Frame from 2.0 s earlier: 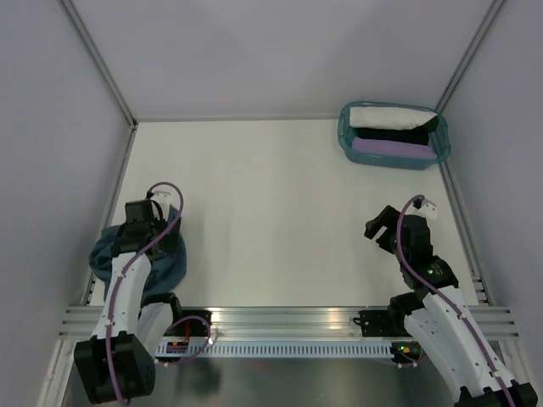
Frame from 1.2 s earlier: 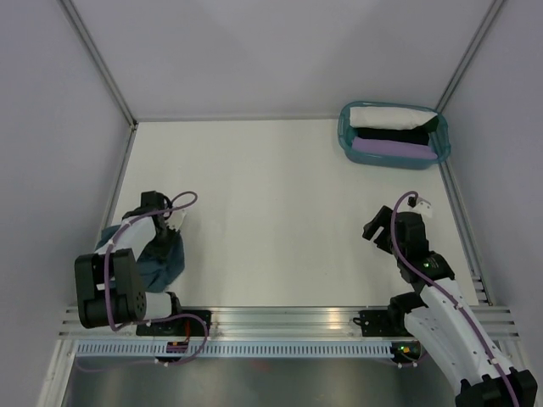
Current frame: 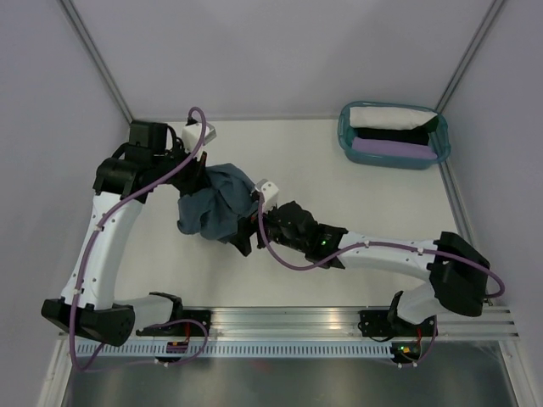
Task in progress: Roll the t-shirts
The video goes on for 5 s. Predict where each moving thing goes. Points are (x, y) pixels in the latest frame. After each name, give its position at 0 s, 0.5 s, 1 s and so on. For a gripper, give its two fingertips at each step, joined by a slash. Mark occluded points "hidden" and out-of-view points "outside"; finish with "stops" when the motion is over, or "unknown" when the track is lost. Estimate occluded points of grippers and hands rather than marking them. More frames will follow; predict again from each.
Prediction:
blue-grey t-shirt: (217, 203) (224, 200) (237, 213) (275, 202) (299, 216) (294, 207) (294, 206) (279, 201) (253, 191) (251, 187) (251, 187)
robot's left gripper: (211, 182)/(211, 182) (220, 185)/(220, 185) (214, 163)/(229, 173) (188, 145)/(213, 160) (189, 164)/(212, 177) (212, 219)/(228, 235) (212, 229)/(223, 239) (194, 212)/(194, 212) (162, 152)/(164, 153) (202, 183)/(211, 194) (214, 238)/(221, 253)
robot's right gripper: (229, 237)/(249, 219) (229, 215)/(229, 215) (234, 209)/(234, 209) (220, 126)/(220, 126) (280, 112)/(298, 115) (300, 206)/(319, 203) (311, 224)/(320, 223) (319, 209)/(319, 209) (322, 182)/(322, 182) (333, 208)/(333, 208) (333, 207)/(333, 207)

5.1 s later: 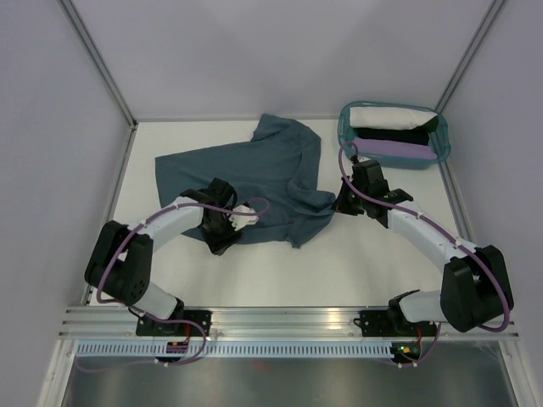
blue-grey t-shirt: (251, 187) (251, 187) (252, 184) (256, 181) (273, 181) (287, 203) (248, 138) (284, 110) (269, 157) (259, 189) (256, 186)
robot's left gripper: (215, 239)/(222, 254) (220, 237)/(229, 250) (222, 225)/(230, 235) (219, 229)/(219, 229) (155, 197)/(155, 197) (110, 159)/(110, 159) (101, 71)/(101, 71) (115, 120)/(115, 120) (153, 232)/(153, 232) (145, 237)/(145, 237) (150, 223)/(150, 223)
robot's right gripper: (333, 207)/(333, 207) (334, 206)/(334, 206) (336, 207)/(336, 207) (341, 199)/(341, 199) (372, 167)/(372, 167) (386, 141)/(386, 141) (343, 39)/(343, 39) (368, 90)/(368, 90) (338, 231)/(338, 231) (343, 227)/(343, 227) (327, 188)/(327, 188)

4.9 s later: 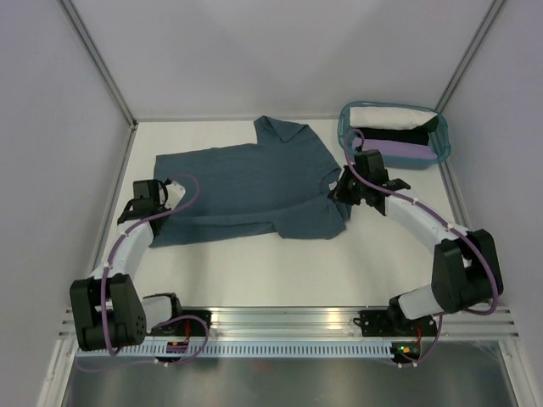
blue-grey t-shirt: (256, 187) (255, 185) (255, 185) (254, 182) (252, 179) (252, 179) (252, 179) (252, 179) (260, 187) (265, 198) (266, 201)
robot's left gripper: (148, 224)/(148, 224) (154, 227)/(154, 227) (155, 226)/(155, 226) (152, 220)/(152, 220) (151, 215)/(151, 215) (150, 210)/(155, 212) (142, 197)/(152, 200) (165, 230)/(178, 239) (170, 231)/(170, 231) (170, 248)/(179, 258) (180, 233)/(186, 238)
robot's right gripper: (330, 196)/(330, 196) (321, 182)/(332, 185) (319, 198)/(330, 199) (329, 193)/(329, 193) (325, 175)/(325, 175) (323, 177)/(330, 178) (341, 177)/(349, 178) (343, 201)/(348, 202) (351, 216)/(351, 216) (360, 232)/(369, 235) (290, 201)/(290, 201)

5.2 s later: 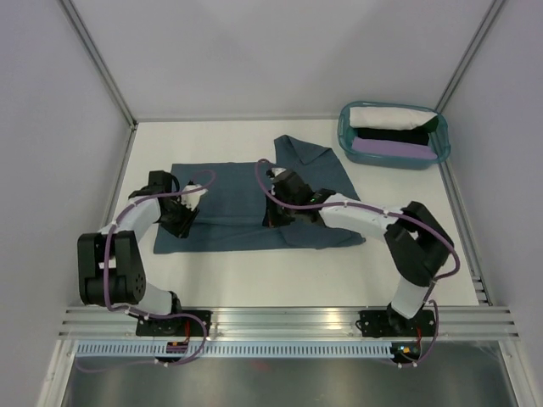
robot's left gripper: (181, 231)/(187, 235) (183, 215)/(189, 219) (182, 211)/(189, 215) (175, 203)/(183, 207) (170, 198)/(181, 204) (167, 229)/(182, 239) (158, 217)/(170, 227) (169, 203)/(181, 214) (256, 199)/(261, 215) (272, 209)/(274, 224) (277, 214)/(277, 215)
robot's right gripper: (264, 223)/(264, 223) (244, 231)/(244, 231) (247, 216)/(247, 216) (254, 205)/(254, 205) (260, 199)/(263, 198) (326, 206)/(343, 207) (352, 230)/(367, 233) (352, 207)/(358, 208) (334, 209)/(341, 210) (331, 209)/(337, 209) (333, 208)/(333, 208)

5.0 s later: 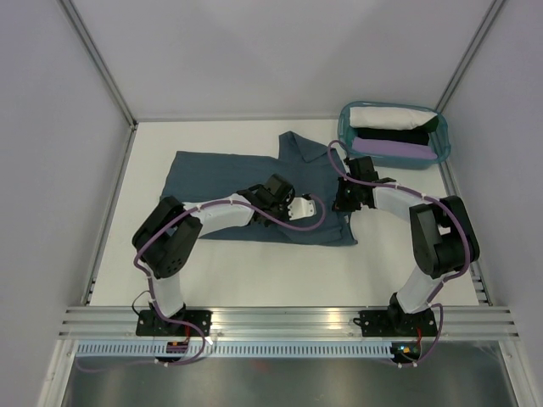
robot's left gripper: (277, 213)/(277, 216) (275, 209)/(275, 209) (272, 203)/(274, 210) (262, 193)/(267, 206) (287, 213)/(289, 228) (282, 210)/(285, 223) (281, 227)/(282, 242) (285, 210)/(287, 217) (279, 218)/(282, 225) (229, 189)/(237, 201) (165, 224)/(175, 235)
robot's right gripper: (333, 208)/(333, 208) (333, 198)/(333, 198) (332, 196)/(334, 196) (337, 192)/(345, 193) (330, 215)/(340, 218) (330, 218)/(337, 220) (336, 210)/(344, 212) (329, 198)/(329, 198) (332, 202)/(332, 202) (353, 202)/(366, 205) (350, 239)/(363, 244)

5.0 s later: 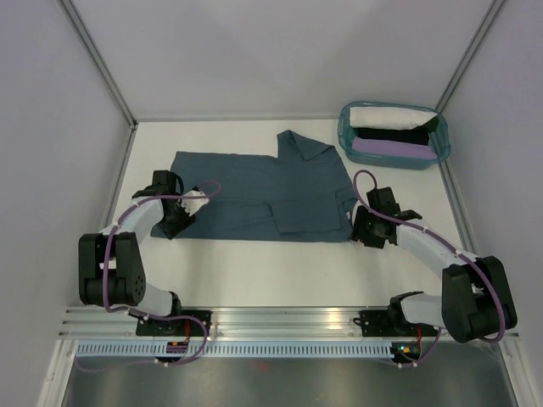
blue-grey t-shirt: (263, 192) (263, 191) (263, 190) (271, 206) (276, 226) stops
robot's left gripper: (166, 224)/(175, 235) (167, 219)/(174, 227) (171, 226)/(171, 226) (167, 247)/(167, 247) (157, 262)/(168, 277) (168, 179)/(182, 186) (180, 172)/(194, 176) (186, 178)/(198, 181) (176, 180)/(190, 186) (183, 187)/(184, 188) (182, 180)/(182, 180)
robot's right gripper: (350, 239)/(363, 244) (346, 240)/(359, 244) (346, 235)/(347, 235) (360, 245)/(360, 245) (370, 251)/(383, 260) (332, 170)/(346, 172) (301, 162)/(314, 159) (310, 165)/(312, 165) (311, 164)/(311, 164) (314, 165)/(314, 165) (331, 171)/(331, 171)

